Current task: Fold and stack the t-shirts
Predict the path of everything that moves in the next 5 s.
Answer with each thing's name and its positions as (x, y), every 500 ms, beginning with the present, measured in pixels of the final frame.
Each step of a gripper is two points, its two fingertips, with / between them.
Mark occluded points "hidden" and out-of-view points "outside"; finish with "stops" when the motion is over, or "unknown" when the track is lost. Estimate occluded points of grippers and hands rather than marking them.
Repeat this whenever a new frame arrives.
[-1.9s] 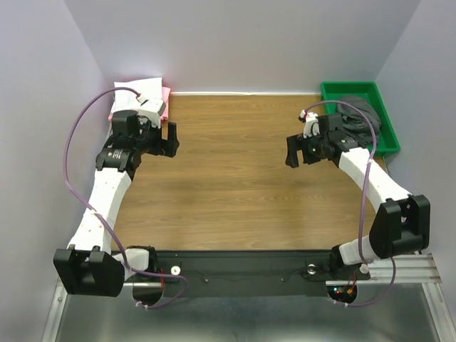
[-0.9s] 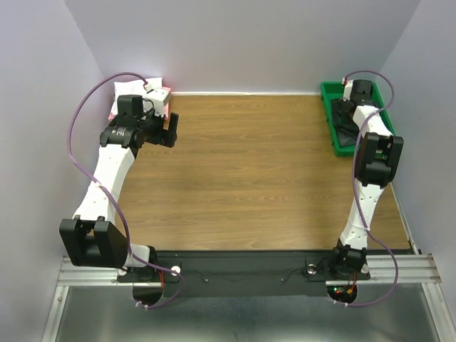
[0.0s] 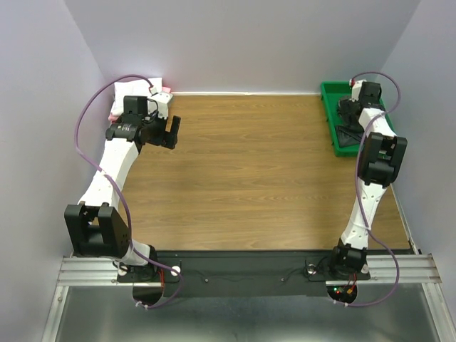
dark grey t-shirt: (359, 122) (358, 123) (315, 111) (246, 164) (241, 167) (236, 171) (235, 172) (235, 172) (237, 170) (237, 168) (234, 168)
robot's left gripper: (155, 133)/(176, 141) (155, 132)/(177, 139) (147, 122)/(168, 126) (149, 124)/(170, 132) (195, 175)/(205, 186) (232, 160)/(238, 170) (257, 163)/(261, 171) (259, 161)/(263, 168) (259, 164)/(259, 164) (232, 125)/(232, 125) (218, 135)/(218, 135)
robot's right gripper: (352, 122)/(374, 117) (364, 120)/(364, 120) (344, 55)/(344, 55) (283, 126)/(300, 114) (286, 172)/(296, 168) (288, 177)/(295, 175) (291, 175)/(291, 175) (291, 175)/(291, 175) (293, 176)/(293, 176) (289, 180)/(302, 177) (285, 178)/(294, 175)

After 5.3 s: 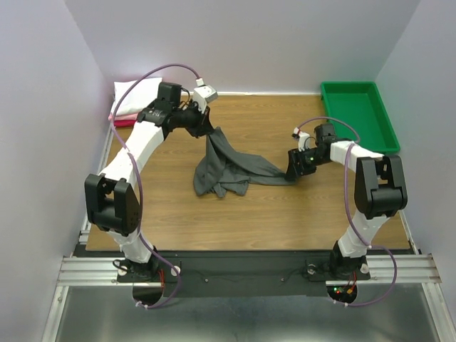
dark grey t-shirt: (233, 167) (229, 150) (235, 94) (239, 92) (240, 104) (254, 104) (273, 131) (250, 177) (239, 184) (236, 176) (234, 174)
robot's left gripper: (214, 130)/(214, 130) (198, 106)/(198, 106) (159, 51)/(159, 51) (145, 30)/(145, 30) (149, 36)/(149, 36) (152, 62)/(152, 62) (144, 116)/(144, 116) (151, 95)/(151, 95) (185, 116)/(185, 116) (179, 109)/(193, 111) (177, 130)/(181, 132)
robot's right gripper: (285, 179)/(293, 176) (292, 167)/(292, 167) (330, 38)/(330, 38) (341, 24)/(341, 24) (348, 20)/(348, 20) (369, 26)/(369, 26) (437, 55)/(437, 55) (345, 66)/(345, 66) (293, 118)/(293, 118) (289, 127)/(306, 119) (291, 173)/(295, 170)

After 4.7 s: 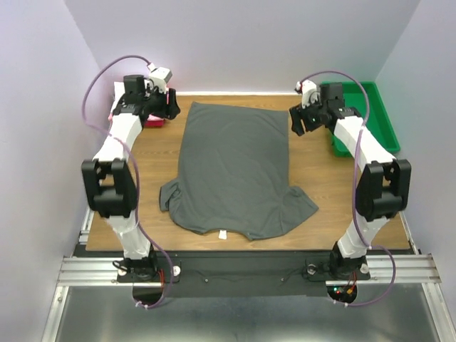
dark grey t-shirt: (234, 174) (234, 174) (228, 180) (222, 167) (224, 166) (234, 157) (237, 155) (237, 155) (235, 156) (235, 158) (237, 167)
robot's left gripper: (169, 107)/(181, 111) (181, 162)/(183, 163) (186, 167)/(186, 167) (201, 126)/(208, 129) (189, 171)/(194, 175) (176, 164)/(180, 166) (183, 158)/(187, 164) (207, 204)/(209, 209) (189, 217)/(189, 225) (177, 174)/(181, 182) (170, 204)/(173, 210)
robot's right gripper: (292, 130)/(305, 123) (290, 199)/(292, 197) (269, 229)/(270, 224) (264, 164)/(268, 160) (281, 166)/(284, 163) (289, 180)/(292, 177) (282, 179)/(287, 176) (295, 176)/(300, 173) (302, 179)/(307, 175) (306, 183)/(311, 179) (311, 202)/(316, 197)

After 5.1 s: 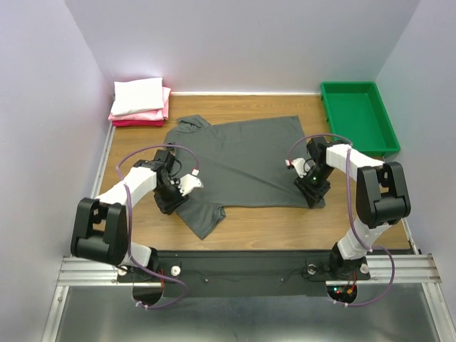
dark grey t-shirt: (238, 168) (238, 168) (238, 172) (238, 173) (238, 179) (236, 185) stops
robot's left gripper: (169, 207)/(171, 213) (180, 190)/(182, 196) (172, 208)/(174, 216) (177, 185)/(179, 192) (171, 206)/(173, 212) (171, 152)/(176, 161) (170, 119)/(179, 123) (182, 122)/(191, 124) (197, 122)/(197, 122) (194, 118)/(197, 119) (190, 114)/(197, 117)
robot's right gripper: (310, 207)/(315, 203) (307, 192)/(312, 188) (309, 200)/(315, 194) (306, 192)/(311, 187) (307, 206)/(313, 200) (298, 165)/(307, 158) (298, 139)/(308, 135) (298, 132)/(309, 129) (299, 131)/(308, 129) (299, 130)/(306, 128) (297, 128)/(306, 126)

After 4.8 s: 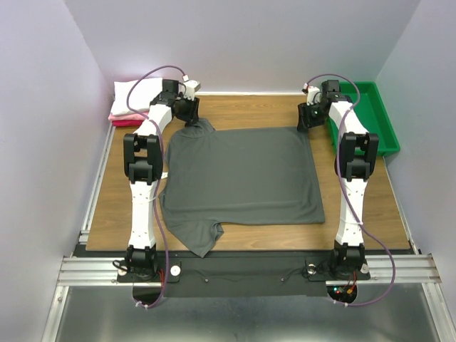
robot's left gripper: (191, 117)/(198, 119) (190, 114)/(196, 116) (190, 115)/(197, 117) (190, 116)/(196, 118) (194, 119)/(194, 119) (192, 114)/(192, 114) (188, 107)/(188, 107) (186, 122)/(186, 122) (188, 106)/(194, 108) (180, 113)/(187, 116) (182, 123)/(188, 125)
robot's right gripper: (297, 129)/(306, 127) (299, 126)/(303, 125) (296, 126)/(305, 124) (297, 126)/(304, 124) (300, 125)/(300, 125) (300, 122)/(300, 122) (302, 116)/(302, 116) (303, 121)/(303, 121) stops

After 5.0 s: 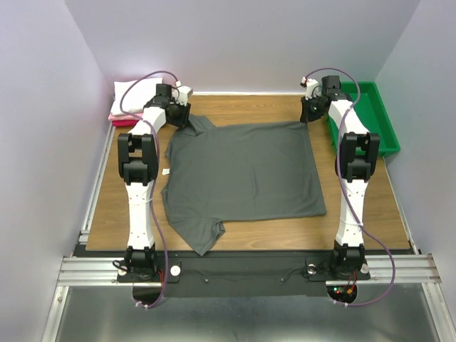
dark grey t-shirt: (238, 177) (238, 177) (238, 177) (239, 177) (238, 182) (238, 186) stops
robot's left gripper: (182, 123)/(188, 125) (186, 123)/(186, 123) (184, 114)/(184, 114) (179, 124)/(179, 124) (176, 130)/(176, 130) (177, 157)/(177, 157) (177, 139)/(182, 143) (184, 144)/(190, 147) (188, 144)/(188, 144) (185, 169)/(187, 174) (187, 154)/(191, 161)
robot's right gripper: (301, 120)/(301, 120) (301, 122)/(301, 122) (301, 121)/(301, 121) (305, 119)/(305, 119) (306, 131)/(306, 131) (308, 143)/(308, 143) (302, 135)/(308, 132) (299, 134)/(304, 132) (299, 135)/(304, 133) (300, 136)/(305, 134) (303, 142)/(306, 141)

